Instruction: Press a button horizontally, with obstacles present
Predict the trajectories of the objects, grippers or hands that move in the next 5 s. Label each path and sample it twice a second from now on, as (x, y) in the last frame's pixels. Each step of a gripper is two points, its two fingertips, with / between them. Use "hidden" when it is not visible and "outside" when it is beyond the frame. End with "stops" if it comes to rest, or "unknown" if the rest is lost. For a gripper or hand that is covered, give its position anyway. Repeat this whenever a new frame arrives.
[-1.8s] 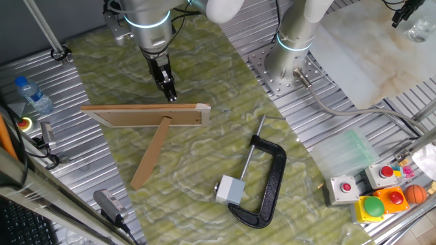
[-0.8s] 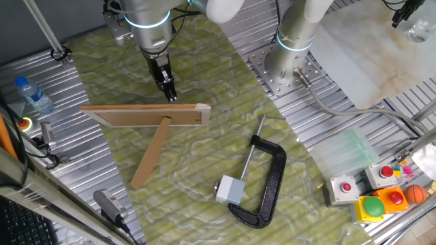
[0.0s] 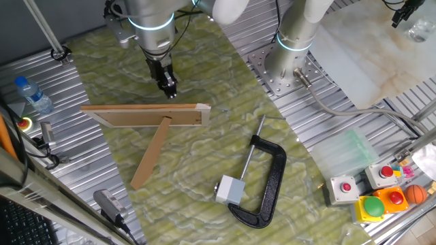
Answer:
gripper: (170, 97)/(160, 83) (165, 93)/(162, 90) (163, 91)/(163, 91) (162, 86)/(162, 86) (158, 81)/(158, 81) (150, 90)/(150, 90) (149, 101)/(149, 101) (152, 116)/(152, 116) (156, 129)/(156, 129) (153, 135)/(153, 135) (152, 137)/(152, 137)

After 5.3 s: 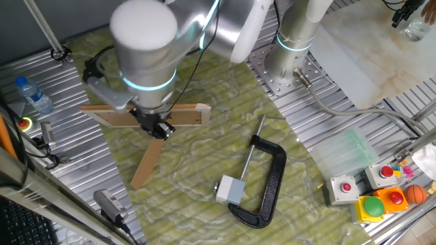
gripper: (154, 134)/(154, 134) (153, 136)/(153, 136) (154, 135)/(154, 135) (159, 142)/(159, 142) (168, 151)/(168, 151) (172, 161)/(172, 161) (170, 169)/(170, 169) (171, 168)/(171, 168) (176, 173)/(176, 173) (191, 183)/(184, 182) (200, 188)/(184, 185)

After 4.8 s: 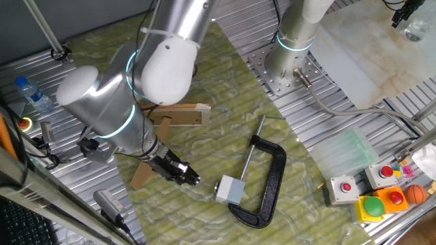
gripper: (198, 186)/(184, 184) (204, 189)/(185, 185) (205, 190)/(181, 184) (207, 191)/(188, 189) (218, 196)/(201, 193) (218, 196)/(200, 193) (220, 194)/(196, 191) (223, 193)/(202, 191) (232, 190)/(209, 187) (231, 190)/(214, 188) (232, 189)/(215, 187)

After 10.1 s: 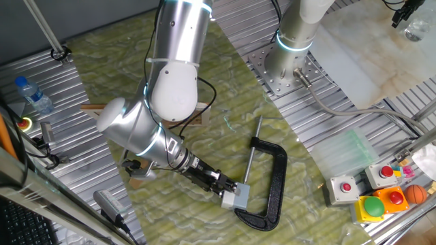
gripper: (239, 193)/(222, 193) (239, 193)/(222, 192) (235, 189)/(217, 189) (231, 189)/(211, 186) (228, 187)/(208, 182) (228, 183)/(211, 178) (224, 175)/(212, 171) (217, 170)/(217, 169) (216, 165)/(216, 165) (212, 159)/(212, 159) (204, 152)/(204, 152)

